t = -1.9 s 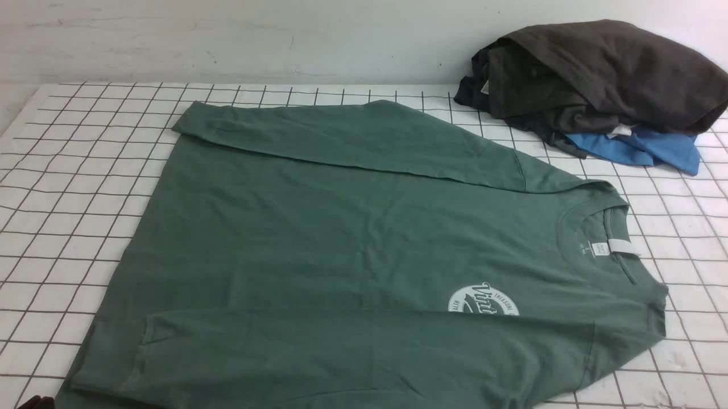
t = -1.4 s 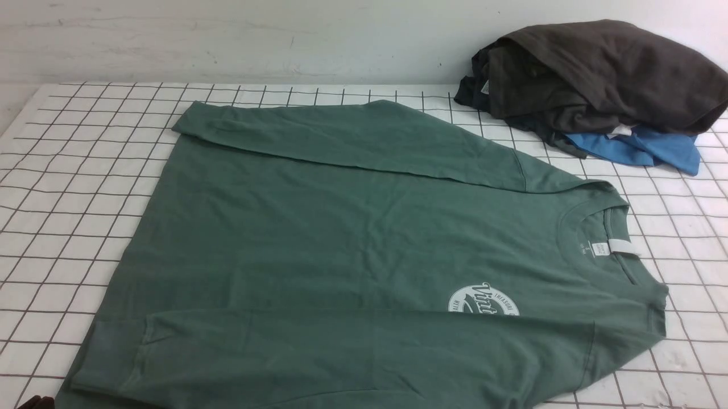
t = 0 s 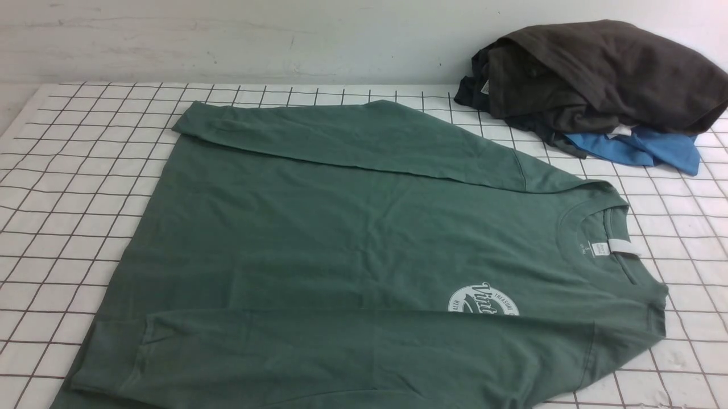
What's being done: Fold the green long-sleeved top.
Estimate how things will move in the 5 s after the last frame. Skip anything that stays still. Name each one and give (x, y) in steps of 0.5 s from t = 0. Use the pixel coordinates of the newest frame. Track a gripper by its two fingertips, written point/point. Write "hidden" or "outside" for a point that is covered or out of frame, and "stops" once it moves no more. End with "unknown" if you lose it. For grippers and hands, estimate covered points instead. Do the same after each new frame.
green long-sleeved top: (347, 268) (347, 268) (347, 268) (347, 268) (347, 268) (347, 268) (345, 267) (334, 260) stops
robot's left gripper: outside (117, 252)/(117, 252) (86, 335)/(115, 335) (98, 339)/(109, 339) (93, 325)/(102, 325) (89, 328)/(114, 329) (120, 288)/(121, 288) (152, 105)/(153, 105) (183, 123)/(213, 127) (170, 134)/(205, 130) (184, 119)/(187, 119)
robot's right gripper: outside (683, 326)/(683, 326) (574, 327)/(575, 327) (570, 327)/(570, 327) (569, 327)/(569, 327) (568, 327)/(568, 326) (567, 327)/(568, 326) (571, 324)/(572, 324) (506, 328)/(506, 328) (442, 370)/(442, 369) (443, 384)/(443, 383)

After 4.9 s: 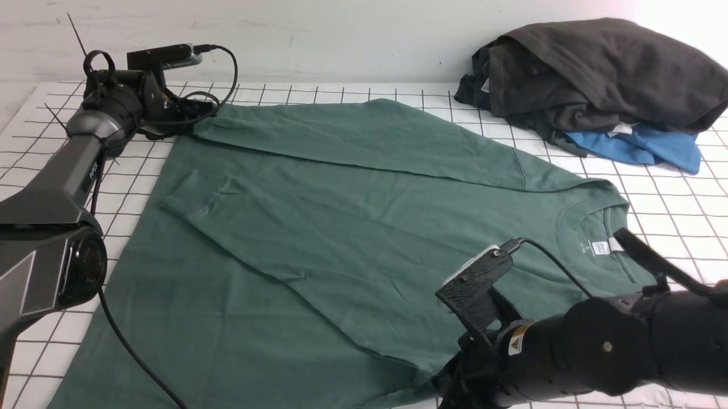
green long-sleeved top: (337, 262) (337, 262) (337, 262) (330, 259) (325, 256) (325, 259) (323, 258) stops
robot's left gripper: (179, 125)/(190, 123) (145, 47)/(145, 47) (162, 100)/(189, 101) (192, 116)/(196, 116) (166, 43)/(169, 43) (159, 116)/(180, 117) (155, 118)/(177, 112) (174, 73)/(176, 73) (177, 82)/(182, 82) (103, 69)/(134, 70) (158, 273)/(158, 273)
robot's right gripper: (442, 383)/(443, 382) (444, 360)/(445, 360) (473, 383)/(474, 382) (478, 400)/(478, 400) (485, 393)/(485, 393) (486, 384)/(486, 383) (477, 367)/(477, 367) (480, 365)/(480, 365) (499, 325)/(499, 324) (557, 225)/(558, 225) (572, 261)/(572, 260)

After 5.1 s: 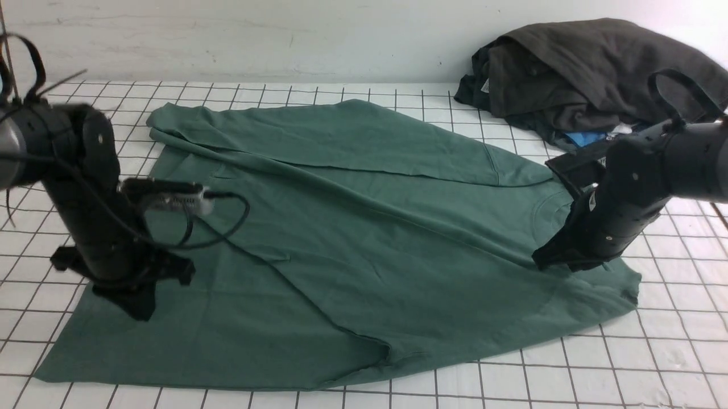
green long-sleeved top: (322, 252) (318, 260) (318, 262) (318, 262) (318, 262) (318, 263) (313, 268) stops
robot's left gripper: (149, 307)/(149, 307) (120, 384)/(120, 384) (43, 356)/(60, 356) (42, 392)/(62, 391) (12, 372)/(12, 372) (30, 390)/(72, 390) (23, 388)/(24, 388) outside/(27, 384) (97, 149)/(138, 144) (138, 126)/(173, 119) (155, 128)/(182, 118)
robot's right gripper: (572, 263)/(573, 263) (596, 296)/(597, 295) (619, 255)/(620, 254) (569, 255)/(570, 254) (567, 260)/(568, 260) (565, 264)/(565, 263) (564, 264)/(565, 264) (564, 266)/(565, 265) (551, 268)/(552, 267) (547, 286)/(548, 285) (547, 287)/(547, 287)

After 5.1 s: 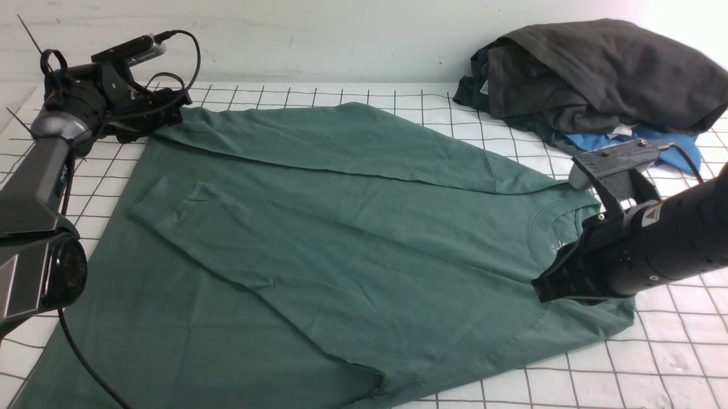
robot's left gripper: (155, 127)/(182, 116) (164, 106)/(166, 105) (155, 121)/(157, 121) (122, 187)/(124, 187) (107, 136)/(110, 137) (96, 255)/(100, 255) (54, 239)/(104, 244) (81, 362)/(92, 407) (70, 407)/outside (75, 375)/(75, 375) (78, 408)/outside
robot's right gripper: (546, 287)/(547, 286) (545, 287)/(546, 287) (557, 291)/(558, 291) (578, 268)/(579, 267) (577, 265)/(578, 264) (529, 249)/(534, 247) (513, 243)/(532, 235) (484, 315)/(496, 305) (478, 316)/(489, 306) (478, 305)/(489, 295) (478, 306)/(489, 295)

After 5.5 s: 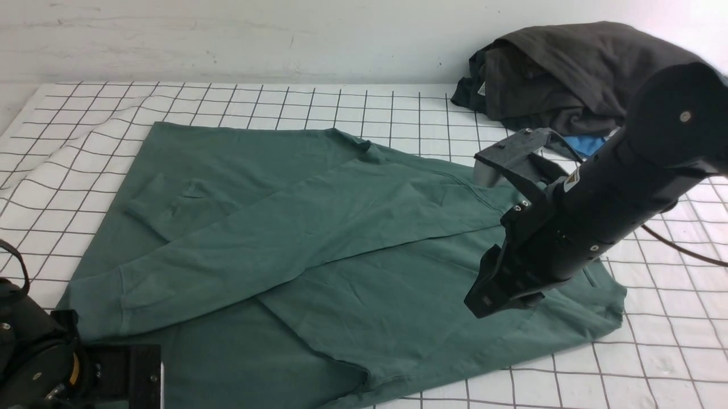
green long-sleeved top: (305, 278) (316, 269) (322, 259) (322, 259) (318, 236) (332, 227) (345, 218) stops
robot's left gripper: (75, 401)/outside (71, 370)/(71, 371) (54, 343)/(56, 344) (54, 334)/(56, 335) (35, 315)/(36, 316) (126, 134)/(127, 135) (187, 147)/(192, 150) (121, 91)/(152, 99) (208, 130)/(220, 131) (229, 146)/(232, 146) (171, 203)/(175, 204)
robot's right gripper: (473, 306)/(484, 295) (475, 306)/(485, 294) (551, 365)/(555, 331) (566, 359)/(567, 340) (607, 305)/(607, 303) (581, 182)/(581, 181) (548, 191)/(551, 188) (521, 132)/(534, 127) (394, 200)/(394, 200) (437, 127)/(437, 127) (507, 225)/(507, 225)

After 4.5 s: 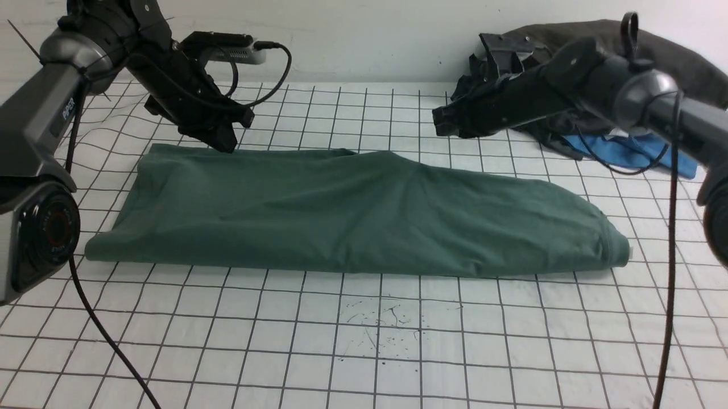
green long-sleeved top: (341, 215) (346, 215) (354, 215) (355, 215) (357, 217) (438, 223) (347, 214) (333, 224) stops
robot's left gripper: (229, 146)/(232, 146) (171, 203)/(175, 204) (146, 80)/(150, 80) (57, 181)/(63, 182) (13, 301)/(19, 303) (99, 338)/(103, 339) (102, 347)/(107, 348) (104, 356)/(108, 357) (137, 325)/(141, 326) (75, 354)/(80, 358) (52, 352)/(56, 355)
robot's right gripper: (437, 127)/(437, 127) (507, 225)/(507, 225) (593, 158)/(601, 157) (606, 266)/(646, 272) (618, 259)/(622, 259) (702, 158)/(706, 157) (284, 115)/(288, 114) (193, 188)/(218, 177) (232, 218)/(236, 216) (271, 96)/(271, 96) (516, 188)/(516, 188)

